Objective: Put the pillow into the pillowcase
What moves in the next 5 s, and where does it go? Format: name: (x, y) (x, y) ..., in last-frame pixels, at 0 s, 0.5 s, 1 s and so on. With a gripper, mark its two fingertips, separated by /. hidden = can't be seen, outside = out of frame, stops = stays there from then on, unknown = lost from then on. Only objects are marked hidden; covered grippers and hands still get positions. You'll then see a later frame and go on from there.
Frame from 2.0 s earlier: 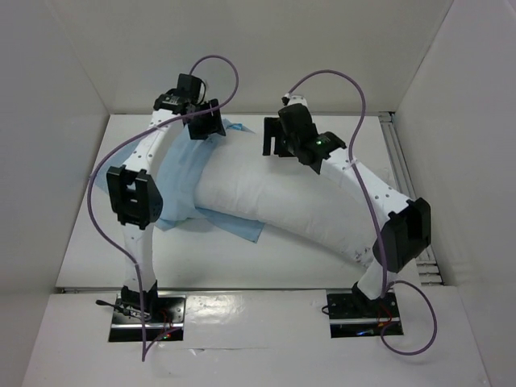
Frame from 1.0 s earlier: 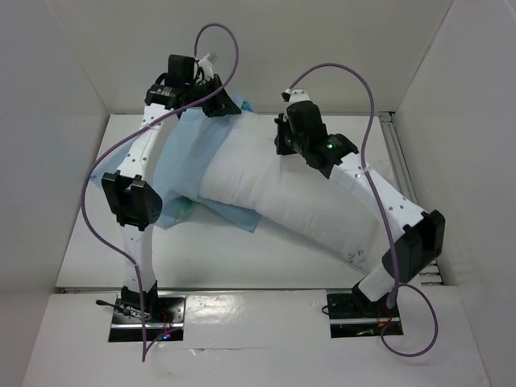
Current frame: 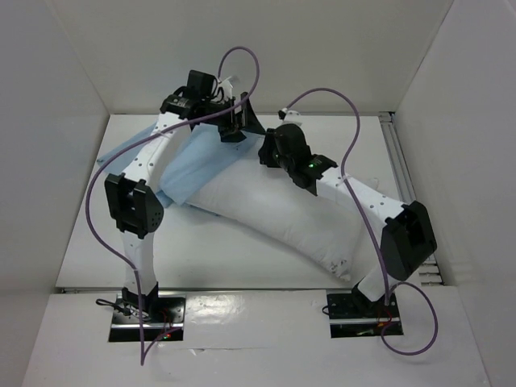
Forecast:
white pillow: (272, 197) (272, 197) (272, 197) (272, 197) (273, 196) (273, 185) (270, 158) (266, 168) stops
robot's left gripper: (247, 140)/(264, 132) (194, 109)/(194, 109) (163, 201)/(178, 189) (172, 216)/(186, 206) (179, 195)/(179, 195) (195, 169)/(195, 169) (213, 153)/(213, 153) (202, 171)/(213, 164) (203, 141)/(222, 135) (212, 122)/(232, 119) (234, 120)/(234, 120)
robot's right gripper: (260, 151)/(268, 152) (251, 146)/(274, 139) (210, 210)/(228, 190) (217, 199)/(235, 182) (217, 198)/(235, 181) (226, 165)/(226, 165) (233, 138)/(233, 138) (218, 182)/(234, 178) (300, 127)/(325, 135) (317, 149)/(338, 161) (310, 148)/(310, 148)

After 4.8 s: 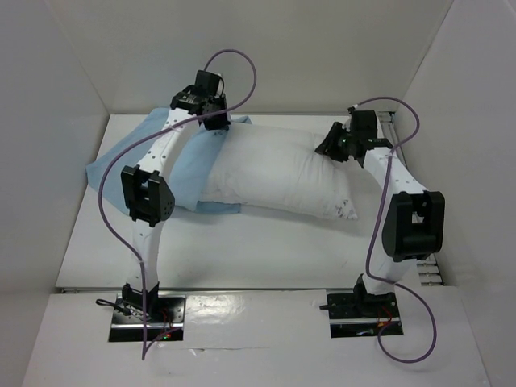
white pillow: (264, 166) (262, 175) (259, 185) (259, 194) (260, 200) (265, 189) (270, 181) (275, 174) (277, 159) (274, 133) (282, 127)
light blue pillowcase: (171, 164) (191, 150) (211, 136) (218, 132) (219, 130) (218, 129) (217, 128) (217, 126) (217, 115) (214, 93) (209, 105)
robot's left gripper: (228, 127)/(228, 127) (236, 92)/(236, 92) (269, 137)/(278, 135) (202, 96)/(221, 91) (166, 182)/(180, 168) (175, 198)/(182, 187) (189, 183)/(201, 169) (200, 167)/(211, 158) (212, 162)/(212, 162) (223, 116)/(223, 116) (232, 202)/(232, 202)
robot's right gripper: (315, 151)/(322, 155) (316, 109)/(316, 109) (289, 190)/(289, 190) (286, 147)/(313, 146) (195, 173)/(221, 157) (224, 168)/(224, 168) (249, 147)/(249, 147) (248, 148)/(248, 148) (252, 145)/(252, 145) (268, 96)/(268, 96) (241, 162)/(241, 162)

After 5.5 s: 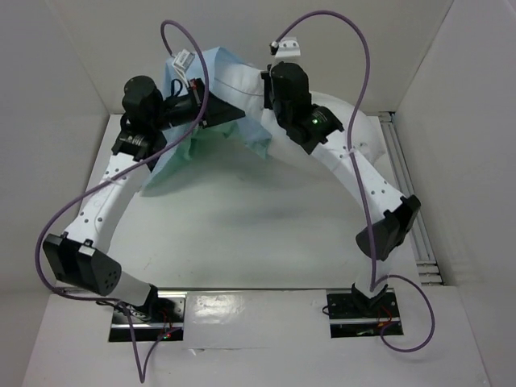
white pillow: (290, 121) (270, 202) (270, 214) (269, 214) (266, 215) (249, 203) (246, 176) (248, 187) (248, 190) (243, 188) (254, 166)
light blue pillowcase: (203, 117) (204, 151) (205, 174) (206, 181) (205, 181) (187, 176) (184, 175) (185, 174) (185, 173) (183, 171) (189, 172)
robot's left gripper: (245, 113)/(245, 113) (235, 242)/(244, 234) (212, 197)/(222, 197) (176, 185)/(202, 179) (186, 168)/(189, 167) (224, 172)/(224, 172) (229, 125)/(235, 125) (170, 159)/(196, 157) (163, 165)/(177, 163) (176, 160)/(176, 160) (229, 127)/(229, 127)
robot's right gripper: (271, 86)/(271, 86) (246, 192)/(246, 192) (239, 191)/(241, 190) (255, 181)/(281, 181) (309, 200)/(333, 212) (291, 210)/(295, 213) (285, 146)/(285, 146) (289, 171)/(309, 178) (307, 179)/(328, 188) (298, 199)/(315, 206) (290, 139)/(290, 139)

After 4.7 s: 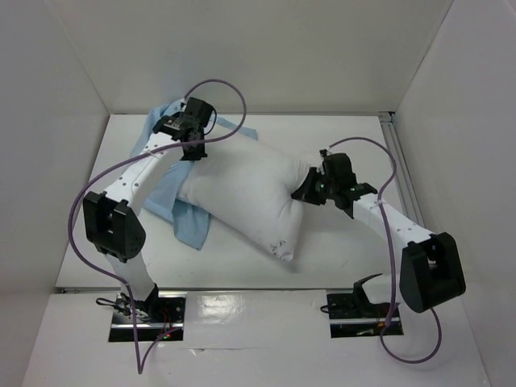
white pillow: (240, 186) (262, 154) (240, 208) (240, 205) (240, 205) (239, 199) (245, 164) (236, 193) (248, 179) stops
light blue pillowcase: (181, 169) (193, 173) (173, 180) (173, 174) (173, 173) (172, 170) (180, 150) (202, 137) (205, 133) stops
robot's left gripper: (194, 158)/(194, 158) (238, 136)/(238, 136) (227, 142)/(249, 142) (217, 136)/(238, 137) (214, 138)/(219, 139) (221, 137)/(221, 137) (251, 121)/(251, 121) (281, 155)/(282, 155) (214, 100)/(240, 100) (175, 208)/(194, 195) (179, 199)/(193, 187)
robot's right gripper: (293, 196)/(293, 196) (301, 129)/(301, 129) (286, 214)/(308, 215) (305, 186)/(328, 196) (295, 200)/(308, 216) (291, 202)/(294, 205) (281, 140)/(281, 140) (286, 207)/(286, 208) (298, 157)/(321, 163) (231, 166)/(257, 155) (229, 181)/(254, 167)

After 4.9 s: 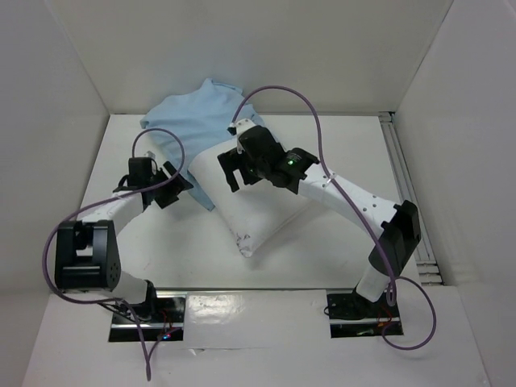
white pillow: (248, 179) (248, 178) (247, 170) (247, 145) (253, 146) (248, 161) (253, 171) (251, 192) (250, 203) (249, 205) (245, 211)
light blue pillowcase: (203, 131) (202, 130) (198, 130) (189, 124) (180, 149) (178, 179) (195, 193) (187, 213) (182, 224) (180, 225) (172, 230)
robot's left gripper: (178, 197)/(192, 185) (188, 192)/(196, 184) (193, 183)/(193, 183) (203, 159)/(203, 159) (237, 193)/(237, 193) (250, 135)/(250, 135) (275, 209)/(275, 209) (259, 162)/(265, 164) (198, 155)/(216, 149) (220, 171)/(220, 171) (267, 153)/(267, 153)
robot's right gripper: (228, 181)/(253, 167) (233, 185)/(258, 171) (235, 185)/(259, 172) (259, 122)/(259, 122) (254, 153)/(254, 153) (264, 103)/(264, 103) (273, 181)/(273, 181) (254, 181)/(275, 182) (296, 152)/(320, 160) (285, 177)/(285, 177) (279, 177)/(279, 177)

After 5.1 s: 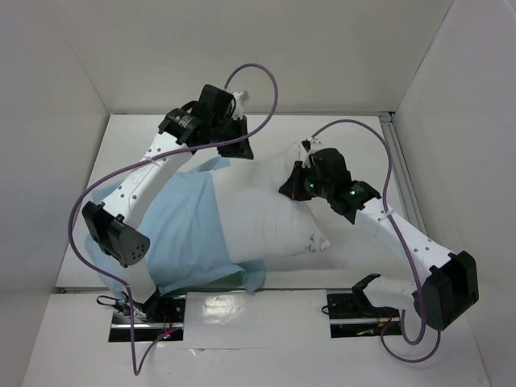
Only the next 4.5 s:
white pillow: (244, 213) (244, 215) (244, 216) (245, 211) (245, 203) (248, 195) (264, 187) stops
light blue pillowcase: (171, 231) (171, 231) (171, 230) (180, 211) (197, 176) (215, 144) (246, 135) (242, 133) stops
robot's left gripper: (251, 156)/(253, 156) (201, 165)/(221, 163) (206, 175)/(207, 175) (221, 165)/(221, 165) (265, 132)/(265, 132) (297, 156)/(297, 156) (255, 140)/(271, 139) (190, 199)/(210, 191) (197, 202)/(215, 194) (214, 197)/(214, 197)
robot's right gripper: (281, 190)/(281, 190) (284, 197)/(284, 197) (284, 197)/(284, 197) (285, 197)/(285, 197) (280, 148)/(280, 148) (271, 207)/(271, 207) (266, 197)/(287, 199) (268, 162)/(296, 161) (236, 187)/(262, 179) (243, 188)/(259, 184)

